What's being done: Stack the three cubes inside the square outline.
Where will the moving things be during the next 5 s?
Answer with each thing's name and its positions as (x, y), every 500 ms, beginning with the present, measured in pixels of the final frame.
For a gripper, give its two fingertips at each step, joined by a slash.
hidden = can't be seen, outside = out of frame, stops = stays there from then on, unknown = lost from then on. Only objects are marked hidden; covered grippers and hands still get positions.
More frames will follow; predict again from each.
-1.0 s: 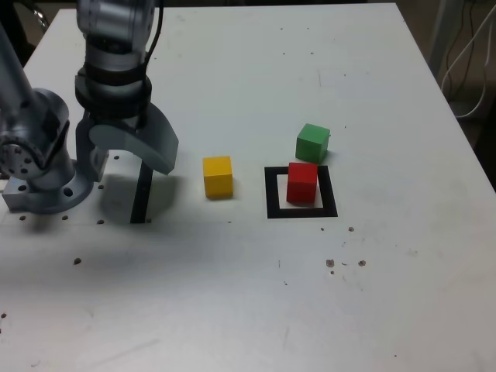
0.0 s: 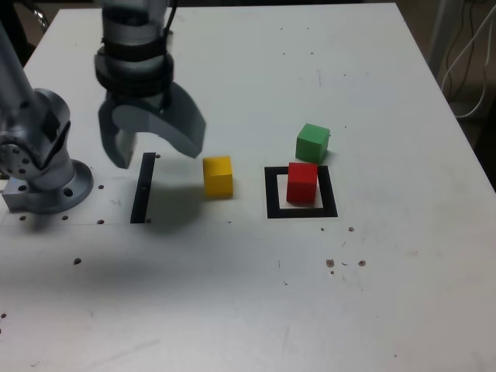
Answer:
yellow cube: (218, 177) (218, 177) (218, 177) (222, 178) (230, 171) (247, 128) (293, 153) (298, 161) (300, 163) stops
gripper: (198, 168)/(130, 157) (241, 182)/(175, 168) (250, 197)/(196, 183) (236, 200)/(209, 193) (226, 191)/(211, 188) (255, 149)/(238, 145) (297, 173)/(279, 169) (302, 181)/(284, 177) (307, 182)/(287, 177) (338, 191)/(288, 179) (351, 163)/(280, 148)

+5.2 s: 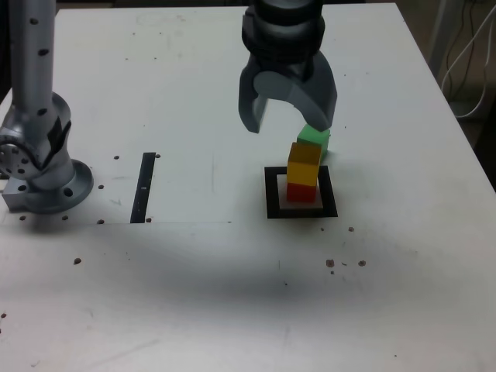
green cube: (312, 144) (312, 144) (312, 144) (312, 144) (314, 142) (316, 127) (313, 100) (306, 127) (303, 133) (304, 141) (303, 141)
gripper: (334, 137)/(263, 121) (349, 128)/(283, 106) (349, 163)/(290, 140) (338, 159)/(295, 141) (331, 160)/(309, 152) (327, 137)/(312, 133) (325, 108)/(307, 103) (314, 139)/(296, 133) (312, 146)/(294, 140) (336, 167)/(293, 152) (358, 165)/(287, 141)

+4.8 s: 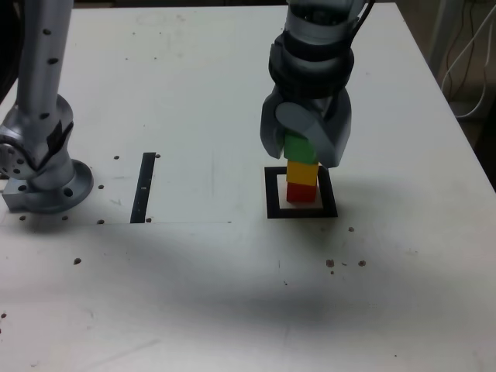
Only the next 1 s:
gripper: (355, 171)/(286, 146) (344, 135)/(270, 114) (236, 121)/(164, 100)

